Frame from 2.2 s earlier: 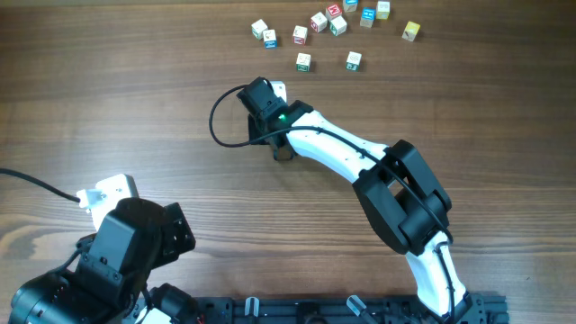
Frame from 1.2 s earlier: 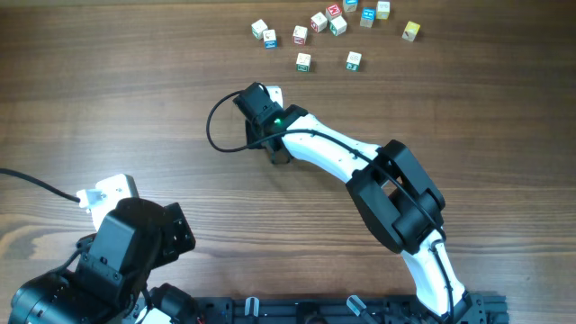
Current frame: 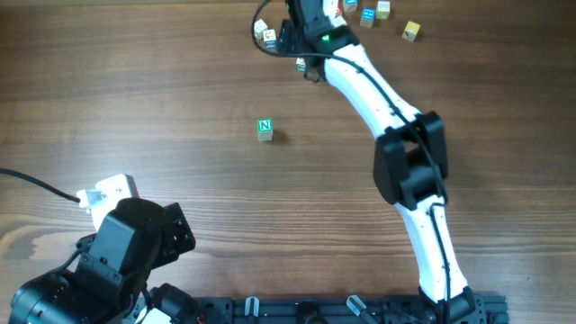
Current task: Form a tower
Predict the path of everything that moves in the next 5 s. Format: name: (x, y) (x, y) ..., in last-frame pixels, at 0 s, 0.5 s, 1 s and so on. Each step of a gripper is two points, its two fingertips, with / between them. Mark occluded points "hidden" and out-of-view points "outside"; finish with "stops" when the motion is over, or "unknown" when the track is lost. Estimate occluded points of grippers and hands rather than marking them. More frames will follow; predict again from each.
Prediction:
robot's right gripper: (288, 37)/(326, 44) (285, 52)/(319, 58) (300, 66)/(310, 67) (261, 75)/(273, 73) (267, 121)/(277, 118) (263, 122)/(273, 120) (259, 123)/(269, 121) (253, 126)/(273, 122) (244, 126)/(285, 119) (248, 131)/(281, 126) (251, 131)/(275, 128)

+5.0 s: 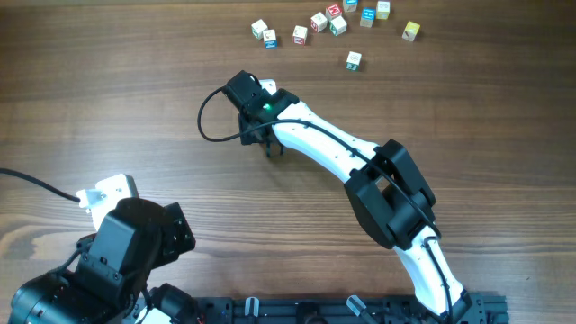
robot's right gripper: (251, 131)/(275, 128) (253, 133)/(272, 130) (256, 132)/(269, 131) (243, 134)/(282, 129) (252, 105)/(301, 100) (293, 86)/(346, 85) (242, 112)/(284, 109) (238, 131)/(277, 127) (244, 124)/(273, 121) (251, 126)/(271, 123) (254, 128)/(271, 126)

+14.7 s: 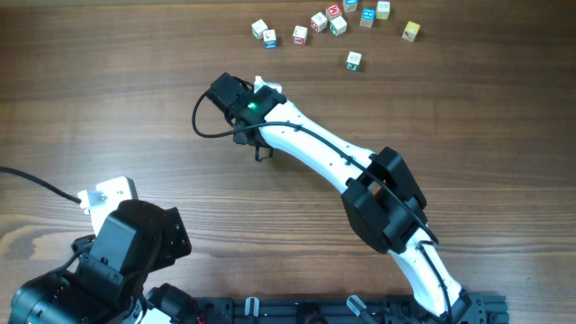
robot's right gripper: (252, 132)/(275, 135) (255, 132)/(272, 134) (247, 134)/(285, 137) (248, 97)/(291, 79) (246, 133)/(272, 102) (250, 141)/(273, 110) (252, 145)/(273, 116) (257, 141)/(274, 117) (260, 137)/(273, 119) stops

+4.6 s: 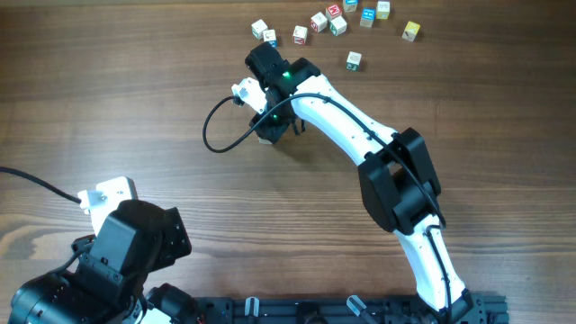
robot's right gripper: (262, 136)/(272, 121) (263, 134)/(271, 122) (263, 134)/(271, 123) (260, 143)/(279, 116) (265, 142)/(278, 122) (266, 139)/(275, 125) (267, 138)/(275, 126) (262, 148)/(284, 118) (258, 143)/(281, 113) (247, 117)/(286, 99) (243, 138)/(272, 109)

